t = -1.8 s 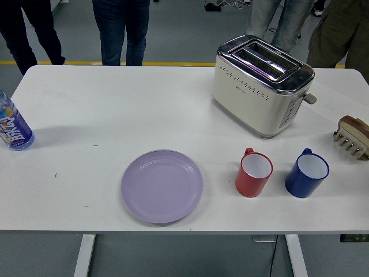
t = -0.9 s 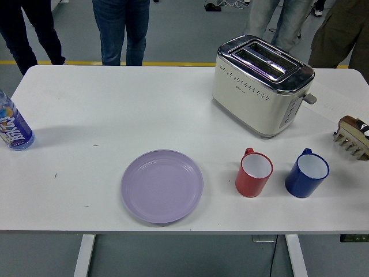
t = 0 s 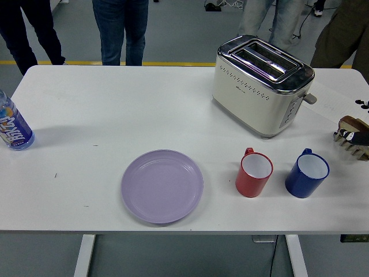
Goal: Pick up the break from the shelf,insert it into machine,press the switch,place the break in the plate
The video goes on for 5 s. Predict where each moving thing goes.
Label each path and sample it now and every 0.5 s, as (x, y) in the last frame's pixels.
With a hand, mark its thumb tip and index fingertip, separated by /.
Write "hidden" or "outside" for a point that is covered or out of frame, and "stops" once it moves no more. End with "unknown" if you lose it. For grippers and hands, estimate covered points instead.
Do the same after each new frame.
slice of bread: (357, 137) (357, 137) (357, 137) (357, 136) (358, 135) (360, 134) (362, 127) (365, 116) (365, 105) (368, 87) (365, 73)
five-fingered robot hand: (341, 131)/(355, 102) (345, 130)/(359, 106) (349, 132)/(360, 110) (350, 129)/(359, 113) (352, 127)/(358, 115) (356, 123)/(359, 114) (362, 114)/(364, 106) (367, 102)/(368, 94) (368, 87)/(368, 80) (368, 68)/(368, 61) (368, 52)/(368, 45)

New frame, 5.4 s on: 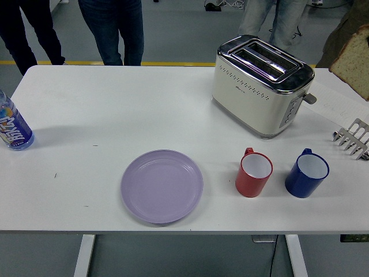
slice of bread: (360, 63) (356, 58) (351, 55) (344, 51) (339, 49) (334, 48) (327, 49) (320, 50) (313, 48) (304, 45) (296, 41)
five-fingered robot hand: (368, 39)/(368, 32) (365, 35)/(367, 28) (359, 32)/(362, 25) (351, 28)/(355, 22) (345, 27)/(348, 20) (337, 26)/(341, 19) (329, 27)/(333, 20) (322, 28)/(326, 21) (314, 27)/(319, 20) (305, 24)/(310, 17) (296, 20)/(301, 14)

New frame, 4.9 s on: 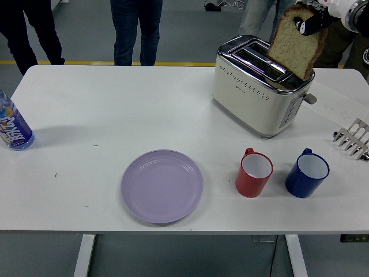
slice of bread: (297, 41) (291, 41) (284, 39) (278, 38) (273, 39) (270, 38) (268, 37) (268, 38) (270, 40) (272, 43) (272, 43)
five-fingered robot hand: (297, 20)/(302, 14) (291, 20)/(296, 14) (284, 18)/(289, 12) (276, 16)/(282, 11) (272, 18)/(278, 12) (268, 16)/(274, 11) (266, 17)/(273, 11) (266, 18)/(272, 13) (269, 21)/(274, 15) (271, 23)/(276, 17) (271, 23)/(277, 17)

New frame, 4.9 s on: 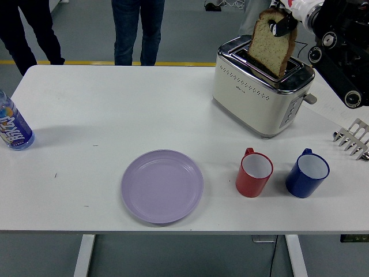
slice of bread: (272, 43) (272, 44) (272, 43) (269, 46) (267, 51) (265, 56) (261, 62) (258, 65) stops
five-fingered robot hand: (272, 23)/(277, 17) (270, 25)/(276, 19) (270, 23)/(276, 17) (267, 28)/(272, 21) (265, 33)/(268, 25) (264, 38)/(264, 27) (264, 41)/(260, 26) (266, 37)/(260, 19) (275, 22)/(276, 6) (298, 16)/(304, 2) (321, 24)/(324, 9)

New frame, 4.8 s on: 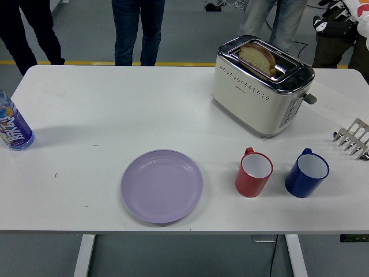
slice of bread: (257, 66) (257, 66) (257, 66) (257, 66) (257, 66) (257, 66) (257, 66) (257, 66) (257, 66) (256, 70) (256, 74)
grey toaster lever: (310, 99) (310, 99) (310, 99) (310, 99) (310, 99) (310, 99) (310, 99) (310, 99) (309, 99) (308, 103) (305, 107)
five-fingered robot hand: (316, 18)/(319, 3) (329, 32)/(331, 17) (340, 47)/(341, 33) (339, 65)/(339, 53) (336, 74)/(335, 65) (327, 86)/(326, 78) (318, 98)/(316, 89) (315, 104)/(313, 95) (313, 107)/(310, 99) (311, 110)/(309, 102) (308, 115)/(306, 107)

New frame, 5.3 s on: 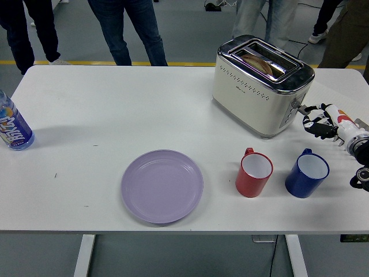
slice of bread: (255, 76) (255, 78) (255, 78) (255, 65) stops
grey toaster lever: (304, 110) (302, 114) (302, 114) (310, 99) stops
five-fingered robot hand: (306, 118)/(304, 110) (304, 122)/(303, 114) (308, 123)/(306, 115) (313, 122)/(312, 117) (321, 122)/(320, 116) (334, 106)/(334, 100) (343, 84)/(342, 77) (343, 65)/(344, 54) (330, 50)/(330, 37) (310, 37)/(309, 25) (288, 37)/(288, 24)

